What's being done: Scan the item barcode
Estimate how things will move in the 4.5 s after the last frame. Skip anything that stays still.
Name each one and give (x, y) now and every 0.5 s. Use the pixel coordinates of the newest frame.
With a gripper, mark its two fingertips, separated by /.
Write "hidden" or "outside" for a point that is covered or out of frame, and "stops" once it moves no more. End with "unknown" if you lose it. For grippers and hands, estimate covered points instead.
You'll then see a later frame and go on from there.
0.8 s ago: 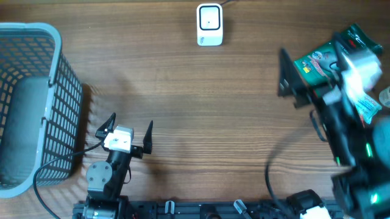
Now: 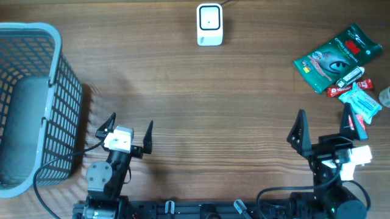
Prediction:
robot's right gripper: (302, 110)/(346, 103) (290, 107)/(325, 105) (287, 110)/(320, 111) stops

